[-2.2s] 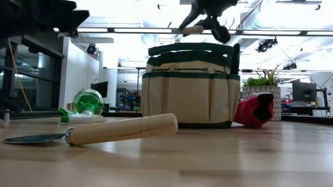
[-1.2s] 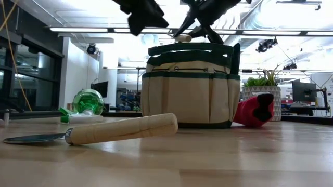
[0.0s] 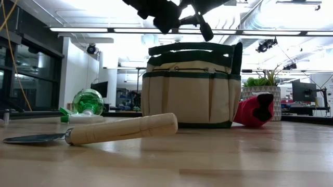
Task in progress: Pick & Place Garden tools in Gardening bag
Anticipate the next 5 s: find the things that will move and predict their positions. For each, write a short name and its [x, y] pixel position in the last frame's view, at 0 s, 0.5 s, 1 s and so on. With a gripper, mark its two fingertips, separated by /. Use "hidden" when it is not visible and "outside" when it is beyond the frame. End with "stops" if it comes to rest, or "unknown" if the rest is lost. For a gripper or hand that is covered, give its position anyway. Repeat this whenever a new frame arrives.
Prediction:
wooden-handled hand rake: hidden hidden hidden [174, 14] [175, 12] [176, 10] [181, 4] [185, 2] hidden hidden hidden
robot's left gripper: [172, 17]/[180, 24] [170, 25]/[181, 24] [170, 37]/[178, 30] [179, 21]/[185, 8] [179, 12]/outside [178, 7]/outside [173, 28]/[181, 18] outside outside outside outside
robot's right gripper: [167, 21]/[169, 25] [167, 21]/[169, 24] [168, 13]/[170, 17] [167, 8]/[168, 12] [167, 3]/[168, 7] [167, 2]/[168, 5] outside/[172, 3] outside outside outside outside

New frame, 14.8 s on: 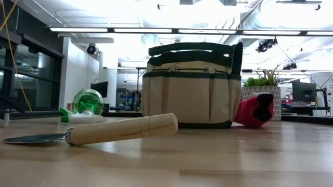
wooden-handled hand rake: hidden hidden [208, 22] [215, 43] [209, 38] [202, 29] [198, 23] [201, 24] [205, 23] [204, 34] [208, 44]
robot's right gripper: outside outside outside [239, 5]/[238, 10] [229, 3]/[228, 7] outside/[228, 4] outside outside outside [230, 5]/[227, 8] [234, 13]/[231, 16]

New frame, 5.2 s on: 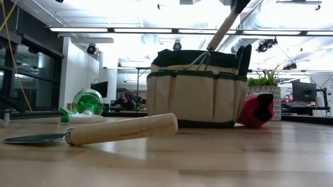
wooden-handled hand rake: [211, 47] [209, 52] [206, 57] [200, 69] [188, 69] [184, 70] [181, 70] stops
beige and green gardening bag: [197, 88] [198, 90] [198, 91] [195, 93] [189, 93] stops
robot's left gripper: outside outside outside outside outside outside outside outside [88, 1]/outside stops
robot's right gripper: [238, 16]/[235, 18] [232, 22]/[231, 24] [227, 27]/[226, 30] [215, 44]/[216, 45] [199, 39]/[200, 41] [186, 36]/[187, 38] [179, 37]/[180, 38] [178, 30]/[178, 30] [177, 30]/[178, 30] [184, 25]/[184, 25] [183, 30]/[183, 30]

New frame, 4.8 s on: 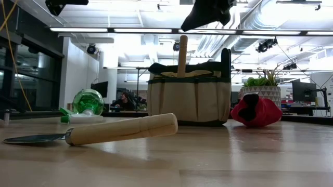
wooden-handled hand rake: [182, 71] [182, 73] [180, 80] [177, 80] stops
robot's left gripper: [88, 1]/outside [88, 1]/outside [89, 1]/outside [89, 1]/outside [89, 1]/outside [89, 2]/outside [88, 3]/outside [93, 15]/[93, 11] [106, 35]/[107, 33] [117, 33]/[119, 33] [117, 32]/[119, 29]
robot's right gripper: [183, 29]/[183, 29] [184, 39]/[184, 39] [180, 48]/[180, 48] [182, 41]/[182, 41] [206, 29]/[206, 29] [224, 41]/[224, 41] [240, 42]/[240, 42] [250, 51]/[250, 51] [246, 51]/[246, 51] [226, 55]/[229, 57] [215, 56]/[219, 60]

